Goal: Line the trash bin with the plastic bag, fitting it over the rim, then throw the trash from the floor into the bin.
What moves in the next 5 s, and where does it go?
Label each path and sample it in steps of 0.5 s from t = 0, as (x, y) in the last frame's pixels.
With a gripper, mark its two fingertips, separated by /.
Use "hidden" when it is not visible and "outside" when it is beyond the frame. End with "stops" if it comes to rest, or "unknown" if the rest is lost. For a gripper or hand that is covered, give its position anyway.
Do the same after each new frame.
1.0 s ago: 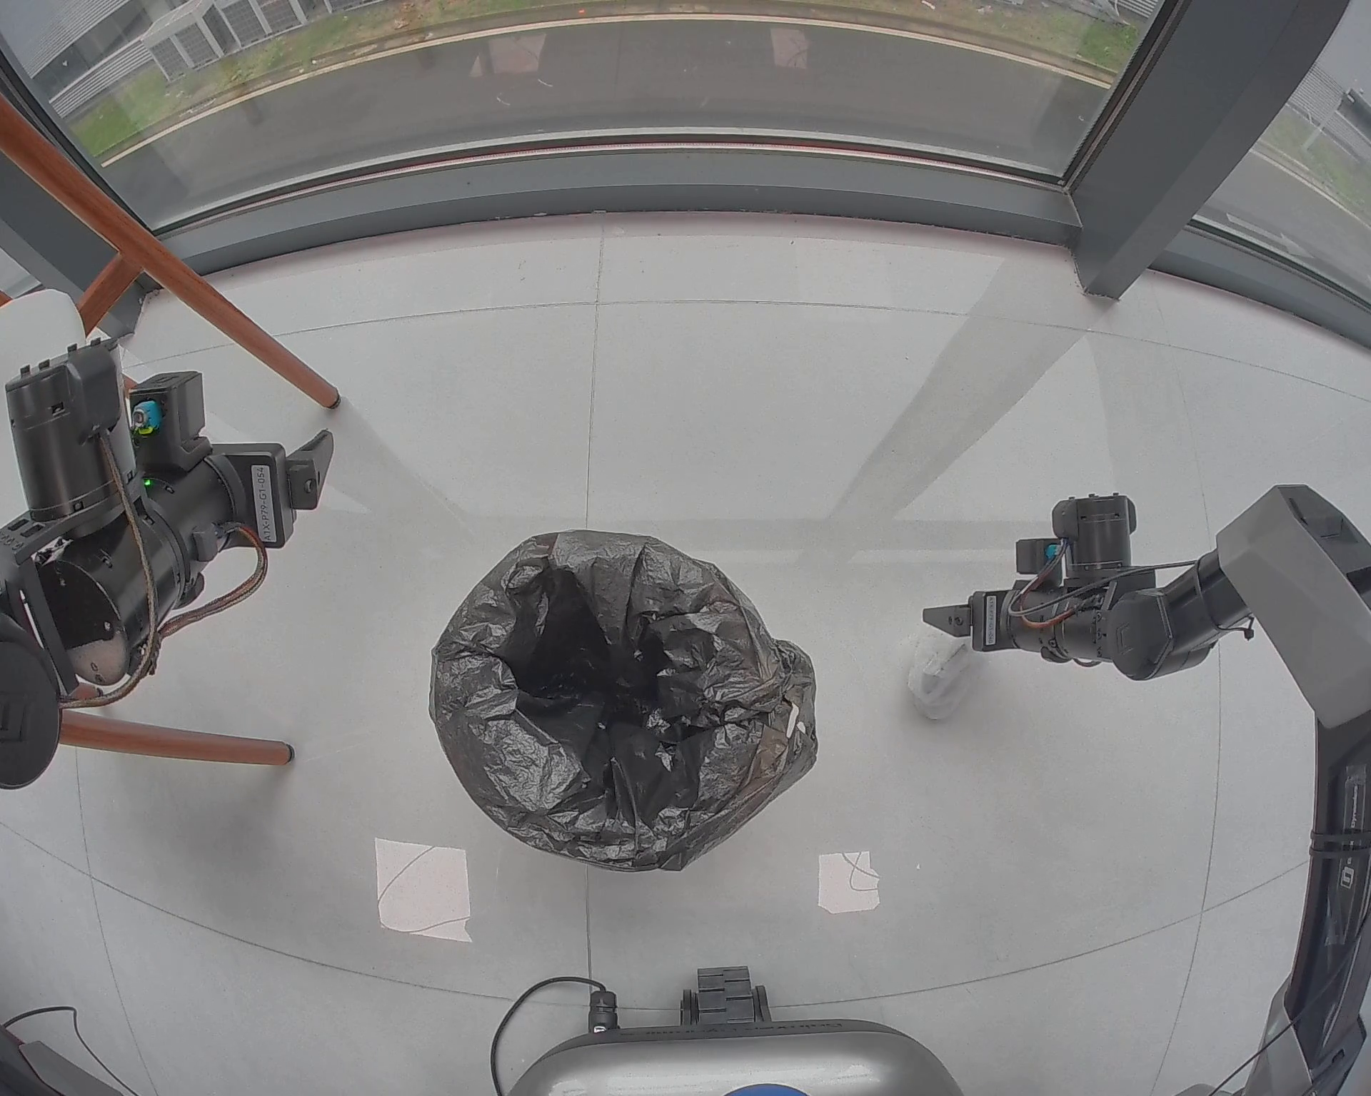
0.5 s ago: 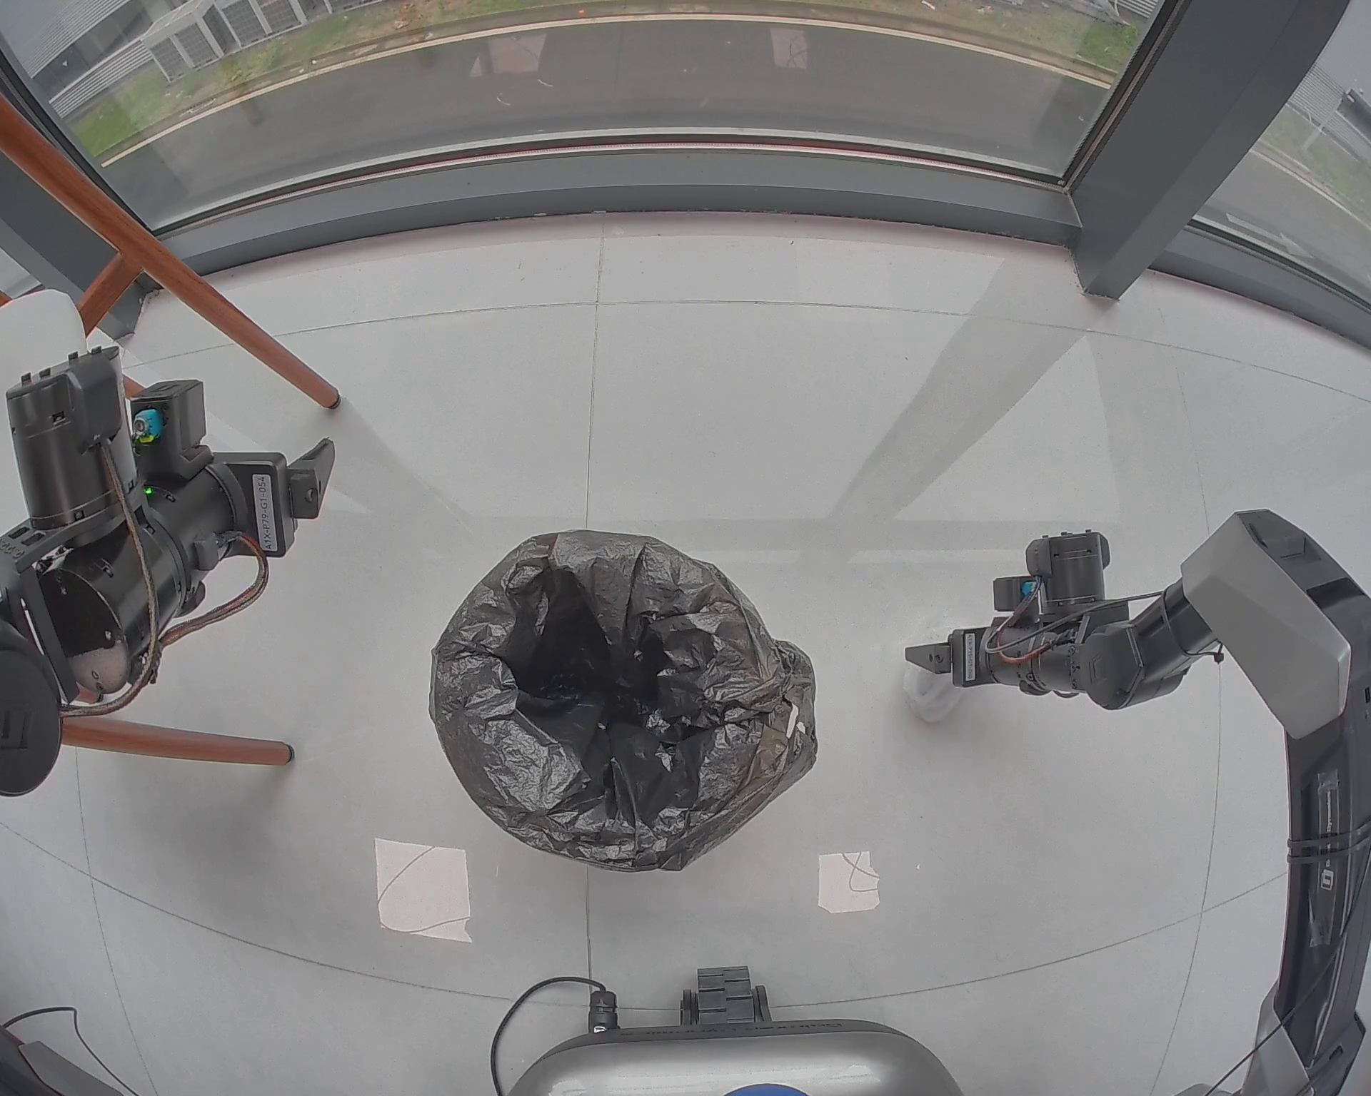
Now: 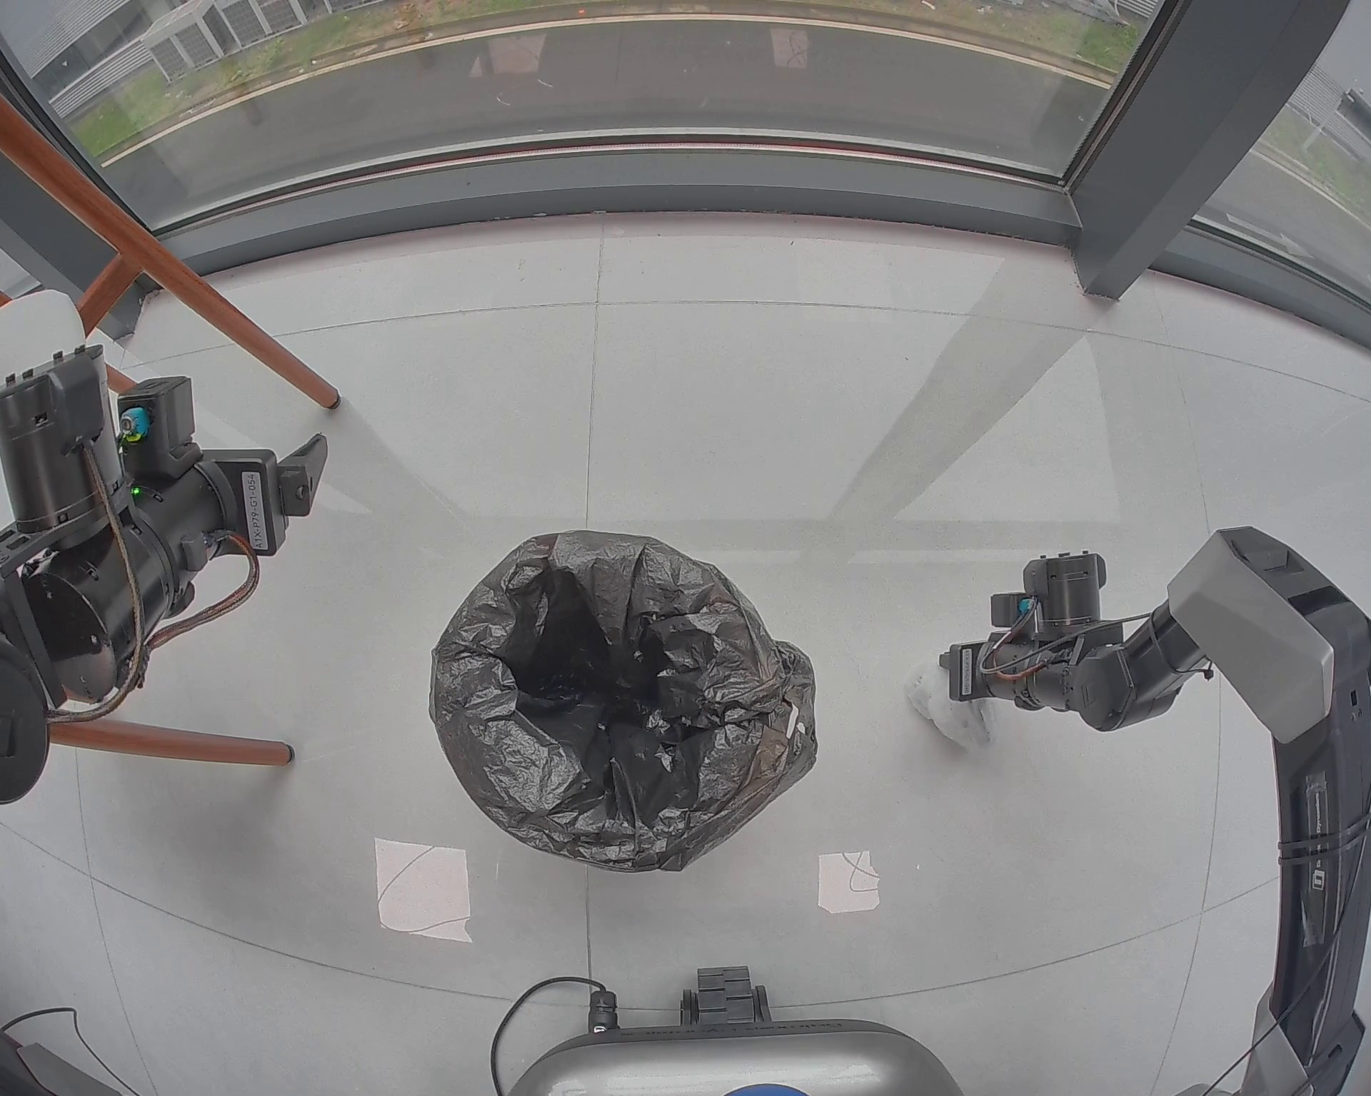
crumpled white plastic bag: (949, 702) (952, 704) (955, 706) (953, 705) (967, 669) (979, 594) (918, 554) (743, 588) (611, 673) (606, 687) (606, 687)
robot's left gripper: (194, 451)/(320, 451) (179, 464)/(304, 464) (165, 462)/(290, 461) (179, 460)/(308, 468) (180, 460)/(310, 470) (168, 451)/(299, 460) (144, 455)/(274, 465) (120, 450)/(249, 457) (113, 437)/(241, 440) (104, 458)/(231, 465) (74, 637)/(191, 680)
robot's right gripper: (941, 657)/(945, 657) (1005, 578)/(1008, 578) (986, 649)/(1061, 637) (944, 721)/(1019, 701) (968, 725)/(974, 723) (1015, 586)/(1020, 584) (948, 562)/(953, 559) (775, 602)/(783, 597) (613, 694)/(629, 683) (730, 587)/(837, 540) (1175, 634)/(1241, 614)

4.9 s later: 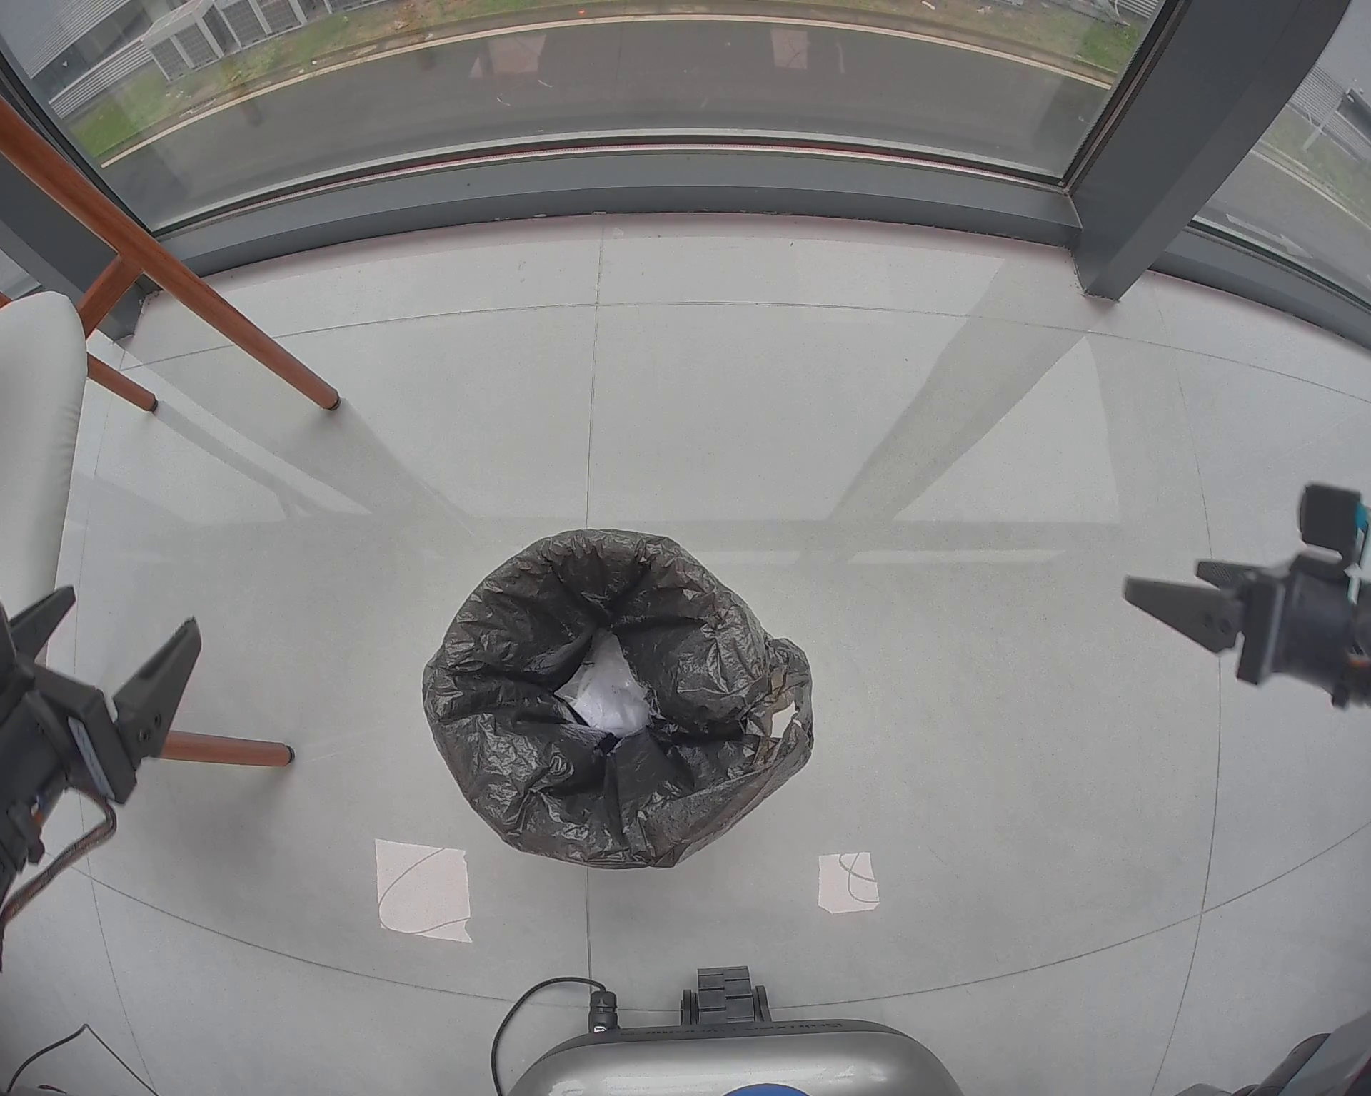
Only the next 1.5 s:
robot's left gripper: (76, 596)/(195, 629) (72, 798)/(182, 867) (49, 905)/(142, 950) (38, 931)/(121, 936)
robot's right gripper: (1126, 585)/(1196, 569) (1263, 838)/(1327, 787) (1288, 909)/(1359, 864) (1297, 909)/(1367, 865)

